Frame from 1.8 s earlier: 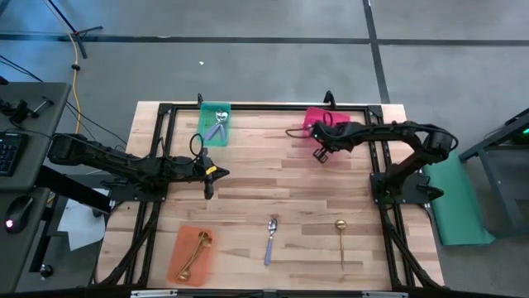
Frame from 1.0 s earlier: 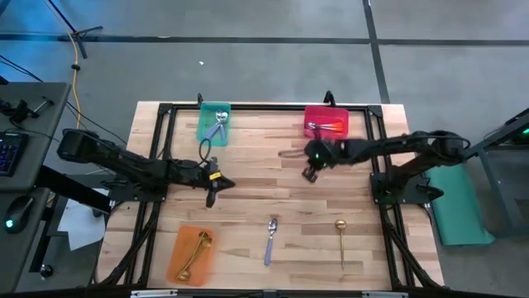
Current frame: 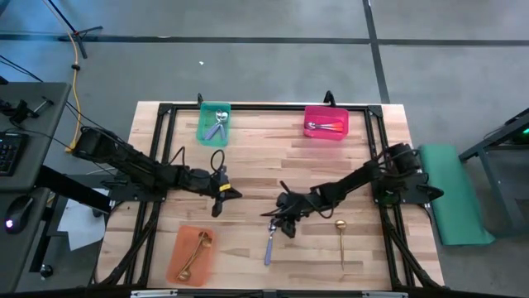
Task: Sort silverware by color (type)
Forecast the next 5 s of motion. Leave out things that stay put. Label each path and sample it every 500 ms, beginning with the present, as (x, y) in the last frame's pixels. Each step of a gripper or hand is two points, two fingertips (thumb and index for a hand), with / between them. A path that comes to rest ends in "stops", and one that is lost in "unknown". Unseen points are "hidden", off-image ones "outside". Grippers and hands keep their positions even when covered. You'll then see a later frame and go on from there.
purple-handled spoon: (270, 240) (269, 243) (268, 242) (266, 232) (264, 212) (264, 209) (268, 217) (276, 219) stops
robot's left gripper: (241, 196)/(241, 196) (241, 198)/(241, 198) (241, 198)/(241, 198) (240, 196)/(240, 196) (238, 196)/(238, 197) (238, 195)/(238, 203) (240, 194)/(240, 203) (245, 202)/(244, 211) (254, 208)/(253, 218) (259, 211)/(258, 222) (270, 212)/(270, 224)
robot's right gripper: (274, 224)/(275, 218) (271, 227)/(272, 222) (271, 223)/(271, 222) (269, 213)/(269, 213) (271, 192)/(271, 192) (269, 185)/(269, 185) (266, 184)/(266, 184) (274, 190)/(274, 190) (285, 187)/(285, 187) stops

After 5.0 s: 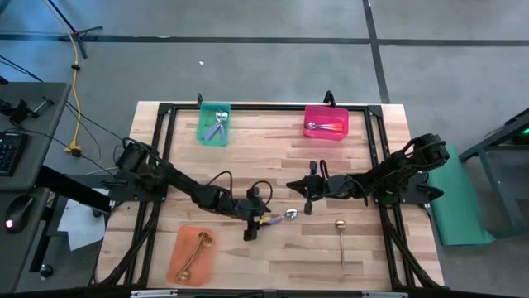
purple-handled spoon: (278, 218) (277, 219) (276, 221) (264, 218) (253, 198) (239, 171) (220, 131) (215, 125) stops
robot's left gripper: (270, 212)/(270, 224) (268, 216)/(267, 226) (263, 217)/(262, 221) (255, 215)/(254, 217) (244, 205)/(244, 207) (230, 168)/(231, 170) (210, 134)/(212, 136) (206, 127)/(208, 128) (206, 123)/(210, 126) (224, 144)/(226, 147) (226, 170)/(226, 174)
robot's right gripper: (286, 185)/(286, 185) (286, 186)/(286, 186) (286, 186)/(286, 186) (286, 186)/(286, 186) (286, 186)/(286, 186) (286, 186)/(286, 186) (286, 186)/(286, 186) (286, 186)/(286, 186) (286, 186)/(286, 186) (298, 204)/(298, 204) (324, 235)/(325, 233)

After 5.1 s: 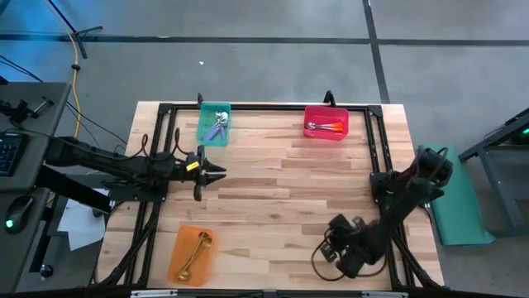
gold spoon: hidden hidden (320, 224) (292, 210) (255, 190) (240, 171) (238, 170) (238, 175) (239, 176) (235, 176) (224, 181)
robot's left gripper: (226, 171)/(226, 175) (226, 172)/(226, 176) (222, 178)/(222, 182) (224, 184)/(223, 188) (224, 181)/(223, 185) (222, 176)/(222, 180) (232, 173)/(233, 181) (246, 176)/(246, 187) (252, 177)/(252, 185) (250, 180)/(250, 181) (229, 182)/(229, 183)
robot's right gripper: (328, 236)/(330, 234) (338, 233)/(343, 231) (320, 219)/(320, 219) (290, 206)/(290, 206) (250, 187)/(250, 187) (238, 169)/(238, 169) (240, 169)/(240, 169) (242, 178)/(242, 178) (241, 180)/(241, 180) (239, 177)/(239, 176) (241, 168)/(242, 161)

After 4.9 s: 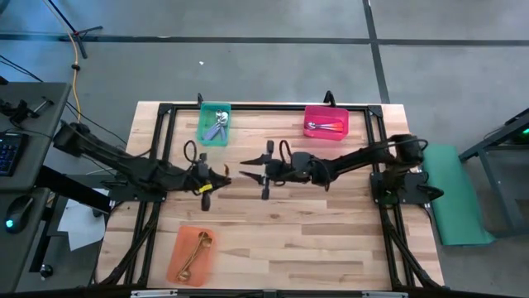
gold spoon: (227, 175) (206, 220) (192, 251) (192, 256) stops
robot's left gripper: (232, 180)/(232, 181) (209, 210)/(209, 210) (191, 243)/(192, 243) (194, 251)/(195, 252) (191, 253)/(193, 254) (195, 243)/(196, 244) (228, 220)/(228, 220) (243, 208)/(243, 208) (237, 188)/(237, 188) (229, 172)/(229, 172) (219, 165)/(219, 165)
robot's right gripper: (239, 171)/(240, 164) (254, 170)/(254, 169) (265, 176)/(265, 176) (278, 185)/(278, 185) (279, 187)/(279, 187) (281, 187)/(281, 187) (283, 185)/(283, 185) (285, 176)/(285, 176) (311, 169)/(311, 169) (318, 163)/(318, 163) (323, 158)/(323, 158)

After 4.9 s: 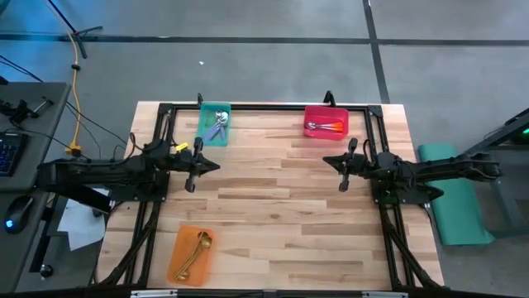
human hand: outside outside outside outside outside outside outside outside (4, 267)/(1, 257) (24, 237)/(4, 211) (26, 221)/(17, 198)
robot's left gripper: (220, 167)/(220, 167) (216, 159)/(216, 159) (211, 156)/(211, 156) (206, 148)/(206, 148) stops
robot's right gripper: (323, 158)/(323, 158) (324, 156)/(324, 156) (328, 151)/(328, 151) (336, 146)/(336, 146) (335, 150)/(335, 150) (335, 146)/(335, 146) stops

